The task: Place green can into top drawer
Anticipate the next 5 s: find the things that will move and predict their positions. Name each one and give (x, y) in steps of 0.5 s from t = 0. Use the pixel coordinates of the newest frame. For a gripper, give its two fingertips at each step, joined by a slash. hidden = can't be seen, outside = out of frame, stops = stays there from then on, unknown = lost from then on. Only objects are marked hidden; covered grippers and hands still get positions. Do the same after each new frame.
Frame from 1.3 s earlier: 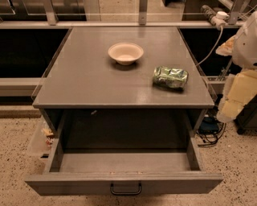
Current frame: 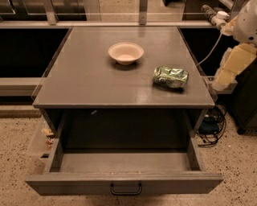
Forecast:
green can: (170, 78) (170, 78) (170, 78) (170, 78) (170, 78) (170, 79) (169, 80) (169, 82) (168, 83) (171, 89) (181, 105)
robot gripper with yellow fingers: (217, 88)/(222, 32) (211, 81)/(219, 31) (207, 81)/(216, 34) (185, 93)/(191, 51) (170, 101)/(172, 63) (168, 98)/(170, 67) (166, 95)/(168, 71) (166, 94)/(168, 74) (166, 95)/(168, 75) (168, 101)/(170, 81) (176, 116)/(179, 97)

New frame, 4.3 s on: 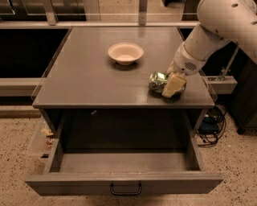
green can: (167, 84) (178, 100) (188, 116) (195, 127) (194, 127) (177, 141) (163, 153) (159, 154) (157, 154) (159, 156) (162, 162)
robot gripper with yellow fingers: (165, 95)/(167, 75) (174, 111)/(176, 91) (182, 127)/(185, 108) (187, 138)/(191, 119) (186, 139)/(191, 120) (171, 152)/(175, 135) (158, 163)/(162, 148) (153, 164)/(157, 149) (152, 164)/(156, 148) (152, 165)/(159, 146) (153, 173)/(165, 139)

